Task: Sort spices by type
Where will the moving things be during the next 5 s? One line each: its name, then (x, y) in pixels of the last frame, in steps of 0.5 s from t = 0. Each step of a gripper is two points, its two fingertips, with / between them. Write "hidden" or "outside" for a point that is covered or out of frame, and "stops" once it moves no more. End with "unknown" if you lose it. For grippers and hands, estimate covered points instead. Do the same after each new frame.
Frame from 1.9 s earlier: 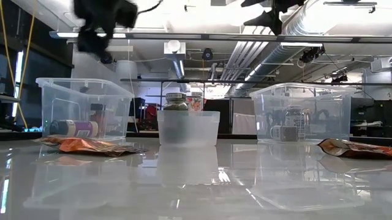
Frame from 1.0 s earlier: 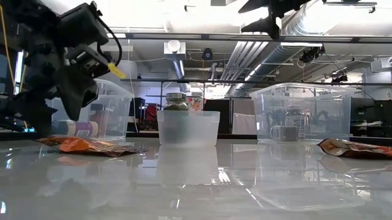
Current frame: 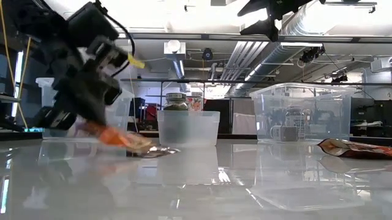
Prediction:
orange foil pouch: (123, 139) (159, 46) (189, 7) (215, 6) (240, 7) (266, 7) (383, 35) hidden hidden hidden hidden
robot's left gripper: (98, 128)/(98, 128) (124, 26)/(124, 26) (176, 7)/(176, 7) (188, 5)/(188, 5) (189, 9)/(189, 9) (175, 27)/(177, 13) (173, 27)/(175, 11) stops
robot's right gripper: (237, 18)/(241, 34) outside/(239, 13) outside/(225, 14) outside/(214, 14) (214, 4)/(214, 5) (256, 4)/(256, 5) outside outside outside outside (347, 37)/(371, 61)

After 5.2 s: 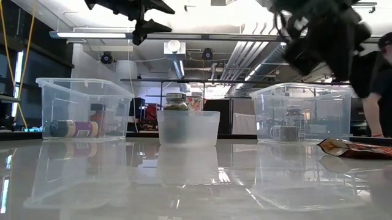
orange foil pouch: (356, 149) (358, 149) (359, 149) (348, 100) (340, 35) hidden hidden hidden hidden hidden hidden
robot's left gripper: (172, 30)/(174, 15) (168, 34)/(171, 18) (166, 37)/(168, 22) (166, 37)/(168, 23) (168, 35)/(170, 20) (169, 33)/(171, 19) (169, 33)/(171, 19) (170, 32)/(172, 17) (170, 34)/(172, 20) (170, 34)/(172, 21) (146, 3)/outside
robot's right gripper: (338, 81)/(360, 95) (320, 134)/(340, 134) (335, 146)/(343, 145) (307, 84)/(307, 84) outside outside outside outside outside outside (269, 1)/(275, 16)

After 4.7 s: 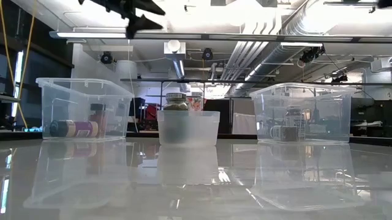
robot's left gripper: (164, 28)/(166, 16) outside outside (115, 17)/(115, 17) (116, 21)/(116, 21) (118, 49)/(118, 49) (106, 66)/(106, 66) (105, 59)/(105, 59) stops
robot's right gripper: outside outside/(229, 6) (229, 4)/(229, 4) (253, 2)/(253, 2) (261, 28)/(261, 28) (279, 48)/(279, 48) (288, 94)/(288, 94) (306, 56)/(306, 56) (310, 38)/(310, 38) (309, 47)/(309, 47) (309, 48)/(309, 48)

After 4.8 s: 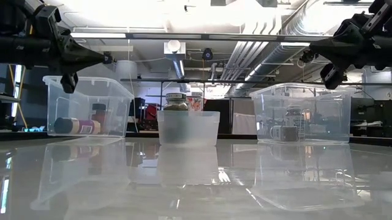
robot's left gripper: (105, 59)/(105, 59) (97, 48)/(97, 48) (91, 46)/(91, 46) stops

